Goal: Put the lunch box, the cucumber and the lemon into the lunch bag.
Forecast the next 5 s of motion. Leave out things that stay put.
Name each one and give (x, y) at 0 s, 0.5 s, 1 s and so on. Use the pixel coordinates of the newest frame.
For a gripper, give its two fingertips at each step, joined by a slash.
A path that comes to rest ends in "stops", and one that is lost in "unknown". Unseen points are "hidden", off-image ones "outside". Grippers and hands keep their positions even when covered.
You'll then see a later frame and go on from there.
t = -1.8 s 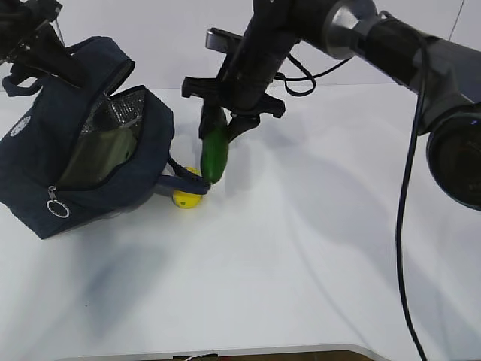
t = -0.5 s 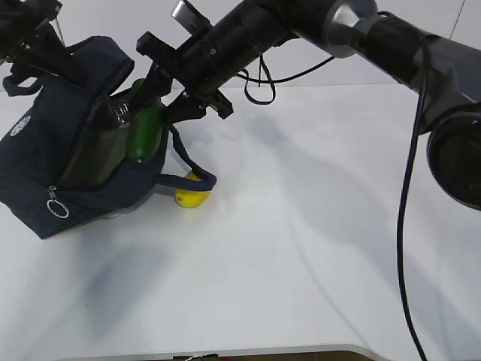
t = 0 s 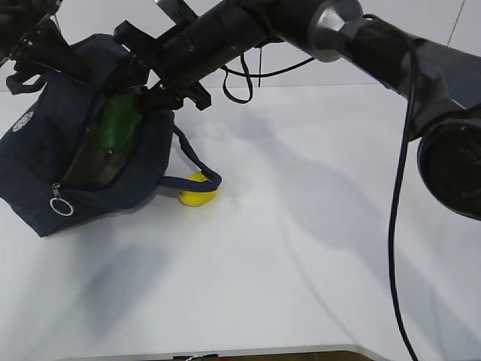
navy lunch bag: (83, 141) (83, 141) (83, 141) (83, 141) (81, 141) (75, 140) (78, 138) (83, 135) (96, 128) (107, 118) (113, 103)
green cucumber: (121, 114) (125, 118) (120, 144) (121, 144) (116, 141) (108, 137) (112, 138) (119, 137) (134, 133) (147, 126) (156, 112)
yellow lemon: (198, 188) (199, 188) (198, 184) (198, 177) (195, 177) (184, 178) (187, 177) (191, 174) (184, 178) stops
pale green lunch box: (96, 158) (96, 158) (96, 158) (96, 158) (93, 157) (86, 156) (88, 154) (95, 152) (110, 148) (124, 141) (133, 125)
robot's left gripper: (91, 76)/(91, 76) (91, 76)/(91, 76) (91, 76)/(91, 76) (90, 76)/(90, 76) (80, 75)/(80, 75) (68, 75)/(68, 75) (72, 69)/(72, 69) (79, 60)/(79, 60) (87, 48)/(87, 48) (103, 28)/(103, 28) (106, 17)/(106, 17)
robot's right gripper: (111, 94)/(132, 107) (113, 96)/(136, 110) (108, 94)/(141, 115) (119, 117)/(152, 132) (142, 78)/(176, 85) (186, 86)/(218, 82) (195, 100)/(223, 95) (214, 97)/(244, 89) (219, 106)/(248, 98) (222, 101)/(252, 93) (227, 103)/(259, 95)

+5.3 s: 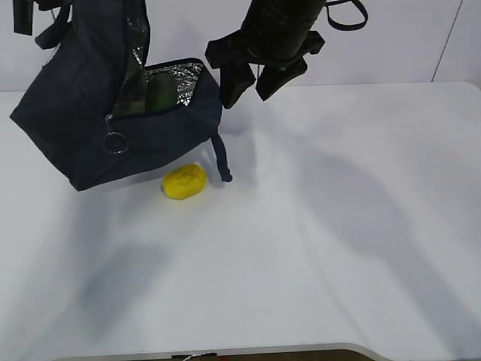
navy lunch bag: (117, 92) (95, 90) (73, 88) (62, 96) (65, 119) (62, 121) (60, 124) stops
green cucumber: (161, 101) (135, 99) (109, 97) (96, 106) (99, 128) (98, 129) (97, 130) stops
pale green lunch box: (138, 113) (114, 111) (89, 110) (75, 119) (74, 143) (71, 145) (69, 147) (67, 149) stops
robot's left gripper: outside outside outside (46, 7)/(46, 7) (42, 28)/(42, 28) (40, 37)/(40, 37) (39, 37)/(39, 37) (37, 44)/(37, 44) stops
robot's right gripper: (225, 103)/(256, 95) (227, 103)/(258, 95) (231, 102)/(262, 94) (223, 106)/(254, 99) (213, 143)/(244, 139) (184, 154)/(216, 153) (180, 151)/(212, 153) (171, 165)/(203, 168) (173, 168)/(204, 171) (172, 164)/(203, 168) (175, 175)/(205, 179)

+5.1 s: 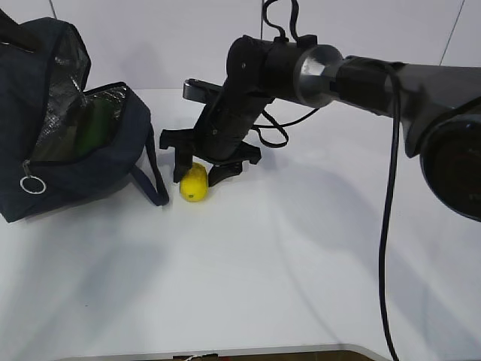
yellow lemon: (194, 182) (195, 174) (155, 126) (109, 105) hidden hidden hidden hidden hidden hidden hidden
robot's right gripper: (176, 177)/(206, 180) (184, 180)/(206, 182) (149, 113)/(172, 119) (95, 92)/(117, 105) (65, 100)/(91, 115) (62, 96)/(96, 115) (90, 109)/(123, 122) (123, 124)/(156, 131) (118, 126)/(150, 135) (118, 133)/(150, 142) (114, 135)/(145, 146)

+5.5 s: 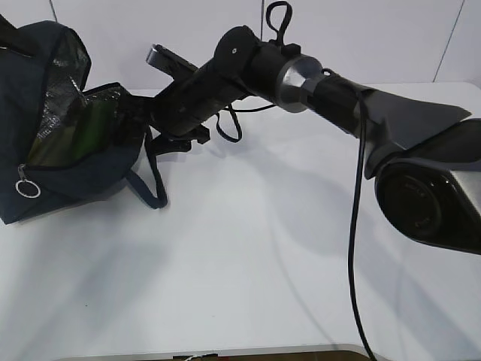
navy lunch bag: (55, 128) (65, 130) (76, 132) (94, 130) (142, 112) (175, 116) (204, 127) (228, 136) (228, 137) (229, 138) (232, 139)
green cucumber: (92, 133) (103, 132) (114, 132) (127, 129) (145, 119) hidden hidden hidden hidden hidden hidden
yellow lemon: hidden hidden hidden (71, 156) hidden hidden hidden (219, 162) hidden hidden hidden
pale green lunch box: (63, 151) (77, 152) (91, 153) (112, 150) (158, 131) (190, 132) (218, 139) (241, 144) stops
robot's left gripper: (34, 50)/(34, 50) (34, 50)/(34, 50) (34, 50)/(34, 50) (75, 59)/(75, 59) (114, 64)/(114, 64) (159, 69)/(159, 69) (187, 99)/(187, 99) (192, 106)/(194, 104) (188, 113)/(204, 95) (185, 98)/(203, 76) (160, 80)/(177, 56)
robot's right gripper: (117, 141)/(148, 150) (122, 150)/(133, 154) (139, 161)/(140, 162) (181, 139)/(182, 139) (213, 81)/(213, 81) (271, 76)/(271, 76) (283, 77)/(284, 77) (278, 94)/(285, 89) (270, 96)/(292, 83) (271, 63)/(295, 51) (273, 31)/(300, 20)

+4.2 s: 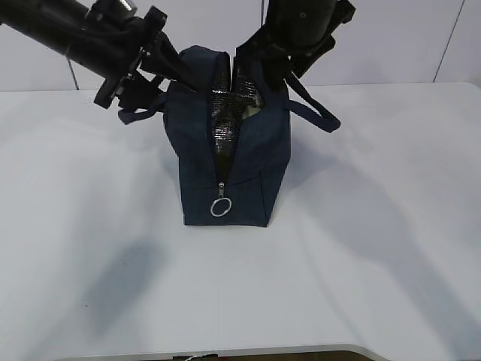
robot's left gripper: (187, 106)/(204, 85) (177, 92)/(195, 70) (168, 69)/(183, 43) (122, 42)/(138, 23) (84, 43)/(108, 35) (48, 48)/(70, 42) outside/(10, 8) outside outside outside outside
robot's right gripper: (271, 83)/(294, 71) (274, 49)/(299, 37) (273, 27)/(301, 16) outside outside (335, 58)/(356, 45) (313, 125)/(332, 112) (295, 148)/(315, 139) (261, 200)/(279, 185) (238, 226)/(254, 211) (238, 228)/(254, 216)

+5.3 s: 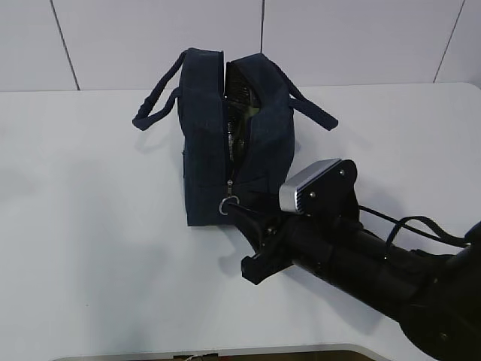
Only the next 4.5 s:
robot's right gripper: (231, 213)/(248, 201) (228, 219)/(244, 208) (219, 222)/(234, 211) (230, 214)/(247, 206) (219, 212)/(234, 203) (221, 217)/(237, 210) (220, 215)/(241, 205) (209, 217)/(229, 205) (212, 212)/(234, 202) (228, 218)/(250, 209)

